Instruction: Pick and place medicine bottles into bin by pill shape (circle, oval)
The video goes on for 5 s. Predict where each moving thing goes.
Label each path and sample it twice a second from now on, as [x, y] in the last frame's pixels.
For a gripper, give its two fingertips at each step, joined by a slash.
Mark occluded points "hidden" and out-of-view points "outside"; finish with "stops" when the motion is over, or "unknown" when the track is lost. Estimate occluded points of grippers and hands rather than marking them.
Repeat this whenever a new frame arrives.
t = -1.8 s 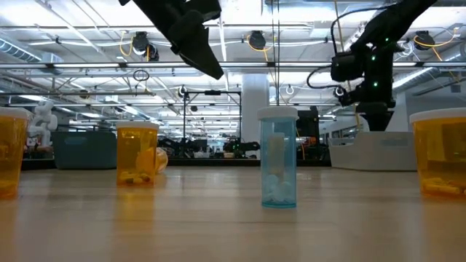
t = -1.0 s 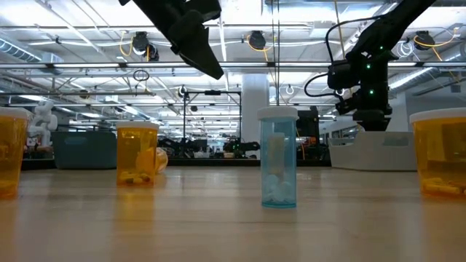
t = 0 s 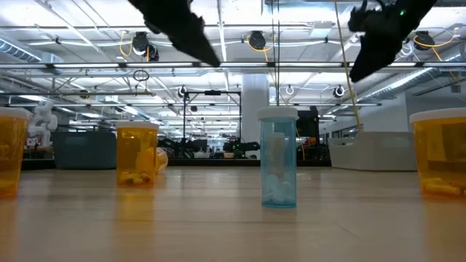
blue pill bottle with white cap: [278, 156] [278, 156] [278, 156] [279, 156] [279, 151] [272, 126] [254, 93] [243, 81] [246, 83] [250, 81] [251, 81]
robot's left gripper: [221, 67]/[214, 57] [238, 113]/[223, 110] [260, 166]/[249, 178] [274, 192]/[268, 205] [292, 195]/[290, 208] [288, 188]/[288, 194] [255, 109]/[255, 106] [246, 110]/[248, 107] [249, 108]/[252, 105] [254, 104]/[258, 100] [256, 102]/[260, 98]
robot's right gripper: [351, 78]/[354, 82] [336, 37]/[332, 46] [326, 23]/[322, 32] [326, 22]/[321, 31] [326, 22]/[321, 31] [318, 32]/[315, 43] [285, 51]/[279, 63] [254, 38]/[251, 53] [248, 48]/[245, 67] [248, 53]/[246, 65] [248, 59]/[247, 67]

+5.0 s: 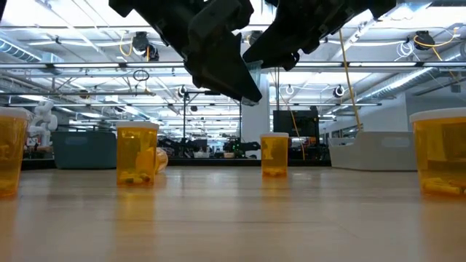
blue pill bottle with white cap: [251, 81] [285, 68] [331, 82] [350, 122] hidden hidden hidden hidden hidden hidden hidden
robot's left gripper: [256, 102]/[260, 98] [249, 103]/[260, 101] [246, 111]/[256, 109] [246, 113]/[255, 111] [246, 113]/[255, 111] [247, 112]/[256, 110] [247, 112]/[257, 109] [247, 112]/[257, 110] [245, 114]/[254, 113] [244, 113]/[252, 112] [244, 111]/[252, 108]
robot's right gripper: [248, 59]/[247, 67] [283, 49]/[280, 56] [326, 72]/[327, 73] [344, 112]/[348, 112] [355, 134]/[360, 133] [357, 142]/[362, 141] [358, 143]/[366, 142] [353, 132]/[363, 132] [354, 103]/[360, 108] [367, 70]/[364, 84] [395, 18]/[374, 45]

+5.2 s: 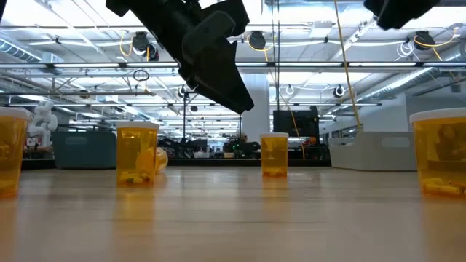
blue pill bottle with white cap: hidden hidden hidden hidden hidden hidden [363, 40] [367, 67] [378, 103] [382, 120] [387, 138]
robot's left gripper: [244, 111]/[252, 108] [244, 111]/[252, 108] [246, 110]/[254, 106] [246, 109]/[254, 106] [246, 108]/[256, 105] [247, 108]/[256, 105] [244, 109]/[252, 106] [249, 99]/[256, 97] stops
robot's right gripper: outside/[386, 19] outside outside outside outside outside [413, 6]/[385, 30] [349, 51]/[348, 54] [376, 95]/[379, 94] [383, 124]/[388, 122] [383, 134]/[388, 133]

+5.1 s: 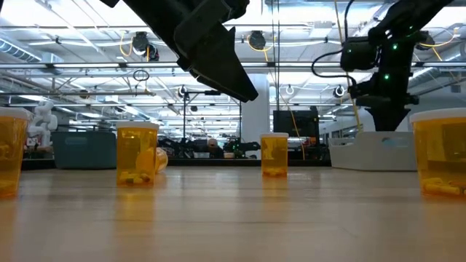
orange pill bottle with white cap: [152, 160] [152, 160] [152, 160] [152, 160] [152, 160] [152, 160] [152, 160] [152, 160] [154, 160] [161, 158] [201, 93]
robot's left gripper: [249, 99]/[256, 98] [249, 99]/[256, 98] [249, 99]/[256, 98] [249, 99]/[256, 98] [242, 95]/[248, 95] [189, 93]/[197, 90] [151, 130]/[168, 131] [143, 138]/[169, 140] [144, 155]/[169, 158] [150, 164]/[166, 168] [195, 106]/[208, 102]
robot's right gripper: [383, 138]/[388, 136] [387, 145]/[392, 144] [387, 145]/[391, 143] [383, 143]/[391, 140] [374, 115]/[381, 117] [348, 63]/[349, 70] [346, 57]/[344, 63] [346, 57]/[344, 63] [346, 58]/[344, 63] [346, 58]/[344, 63] [313, 47]/[313, 55]

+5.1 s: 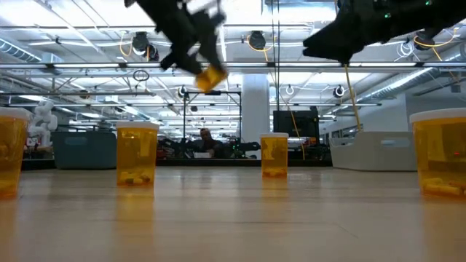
orange pill bottle with white cap: [211, 76] [265, 9] [272, 6] [280, 4] [282, 3] [282, 7] [280, 17] [278, 33] [277, 41] stops
robot's left gripper: [213, 81]/[225, 74] [268, 10]/outside [281, 2]/outside [285, 2]/outside [285, 1]/outside [276, 15]/outside [235, 13]/outside [246, 9]/outside [277, 32]/[284, 15] [277, 39]/[283, 23] [275, 39]/[280, 30]
robot's right gripper: [305, 44]/[305, 53] [279, 23]/[274, 44] [279, 10]/[273, 30] [277, 9]/[274, 25] [278, 5]/[275, 18] [278, 9]/[274, 22] [277, 24]/[273, 36] [275, 46]/[274, 55] [276, 54]/[275, 61] stops

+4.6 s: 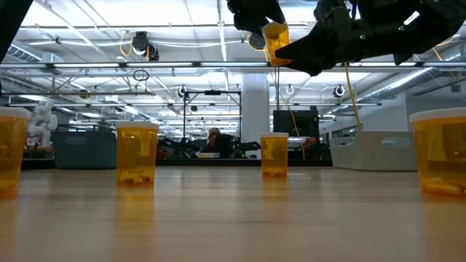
orange pill bottle with white cap: [277, 43] [277, 44] [264, 54] [232, 61] [171, 78] [125, 109] [125, 117] [158, 114] [145, 120] [131, 124] hidden
robot's left gripper: [277, 38]/[283, 23] [275, 39]/[280, 31] [271, 43]/[275, 34] [230, 54]/[235, 49] [170, 69]/[178, 70] [118, 108]/[130, 112] [122, 108]/[137, 110] [150, 109]/[166, 108] [137, 114]/[154, 116] [123, 117]/[141, 121] [124, 122]/[141, 127]
robot's right gripper: [276, 55]/[275, 62] [277, 56]/[275, 64] [277, 51]/[275, 60] [294, 47]/[290, 59] [304, 50]/[299, 59] [303, 57]/[300, 63] [303, 57]/[300, 63] [303, 59]/[299, 60] [296, 55]/[296, 52] [295, 46]/[296, 46] [295, 46]/[296, 47]

